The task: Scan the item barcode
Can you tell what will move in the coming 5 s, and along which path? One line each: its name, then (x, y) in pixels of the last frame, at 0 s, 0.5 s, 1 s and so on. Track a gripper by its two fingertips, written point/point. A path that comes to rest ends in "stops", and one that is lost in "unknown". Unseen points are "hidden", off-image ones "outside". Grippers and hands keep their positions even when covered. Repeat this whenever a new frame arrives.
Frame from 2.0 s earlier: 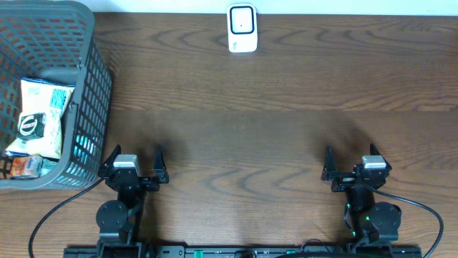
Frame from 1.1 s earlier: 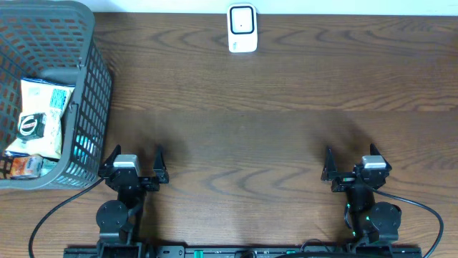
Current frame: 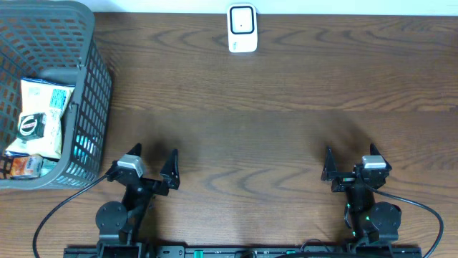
white snack bag with blue edges: (41, 118) (41, 118) (41, 118) (41, 118) (41, 118) (41, 118) (41, 118) (41, 118) (41, 118) (41, 117) (47, 109)
robot's left gripper: (139, 143)/(174, 149) (106, 132)/(149, 148) (109, 57)/(157, 67) outside/(39, 19) outside/(9, 75) (15, 105)/(57, 96) (19, 103)/(59, 99) (24, 106)/(63, 108) (30, 107)/(63, 109) (43, 109)/(52, 110) (16, 71)/(18, 70)

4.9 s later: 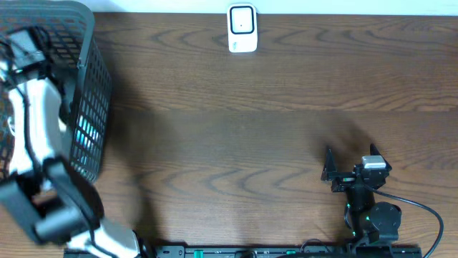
white snack bag with blue edges: (40, 111) (74, 102) (79, 100) (79, 100) (79, 100) (64, 102) (17, 88) (87, 43) (209, 61) (253, 91) (258, 96)
robot's left gripper: (24, 86)/(26, 85) outside outside/(16, 25) (25, 97)/(59, 83) (54, 99)/(85, 92) (66, 108)/(76, 107) (9, 68)/(12, 66) (64, 16)/(67, 15) (221, 61)/(223, 61) (237, 76)/(266, 77) (143, 27)/(166, 25)

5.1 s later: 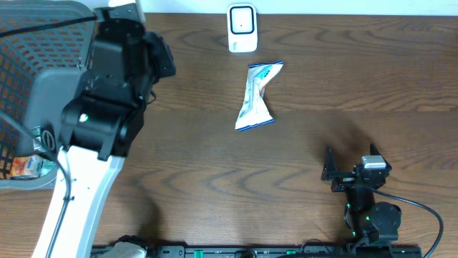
white snack bag with blue edges: (258, 96) (258, 96) (262, 97) (270, 100) (272, 101) (272, 101) (271, 102) (261, 100) (245, 97) (241, 97) (244, 100)
robot's left gripper: (144, 35)/(153, 33) (204, 72)/(205, 72) (258, 94)/(259, 94) (263, 109)/(264, 109) (277, 57)/(278, 58) (264, 95)/(267, 96) (240, 52)/(242, 51) (274, 98)/(276, 98) (235, 87)/(237, 86) (215, 74)/(238, 71) (200, 99)/(229, 86)

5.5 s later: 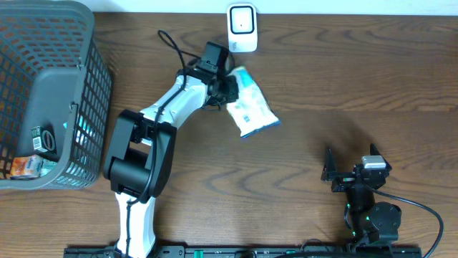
white snack bag with blue edges: (248, 102) (265, 106) stops
small teal packet: (49, 168) (49, 168) (49, 168) hidden hidden hidden hidden (43, 130) (79, 83) (206, 98) (218, 112)
robot's left gripper: (226, 94)/(233, 93) (251, 90)/(257, 91) (183, 22)/(209, 24) outside/(18, 62) (25, 157)/(50, 130) (53, 179)/(70, 152) (61, 178)/(65, 172) (13, 124)/(14, 121) (99, 75)/(101, 73) (209, 100)/(211, 100) (222, 110)/(235, 111)

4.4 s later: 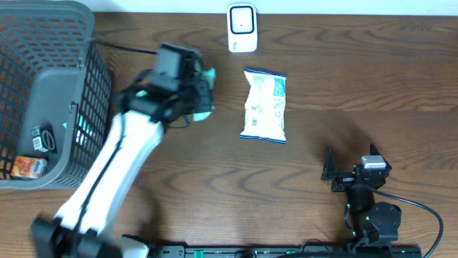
small teal packet: (204, 95) (215, 109) (227, 124) (229, 131) (229, 115) (228, 102) (227, 96) stops
dark green box with round logo: (44, 139) (44, 139) (44, 139) (44, 139) (44, 139) (44, 139) (44, 139) hidden (44, 139) (44, 139) (57, 138)
robot's left gripper: (200, 93)/(203, 93) (220, 113)/(231, 114) (214, 118)/(229, 119) (210, 131)/(233, 132) (224, 124)/(231, 124) (219, 97)/(227, 97) (208, 95)/(229, 93) (71, 48)/(101, 34) outside (6, 147)/(11, 140) (40, 139)/(41, 138)

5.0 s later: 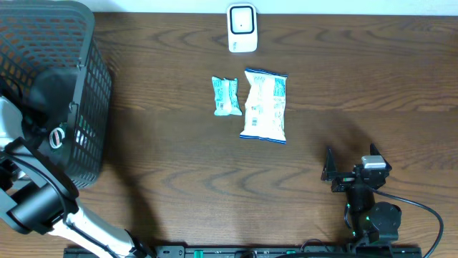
small orange tissue pack: hidden hidden (28, 167) hidden hidden (74, 60) (183, 77) (196, 97) stops
robot's left gripper: (40, 139)/(41, 138) (21, 167)/(37, 141) (15, 178)/(25, 156) (23, 180)/(32, 163) (21, 159)/(21, 158) (28, 84)/(28, 82) (181, 77)/(182, 77) (178, 90)/(199, 90) (86, 66)/(121, 57) outside (41, 98)/(66, 85)

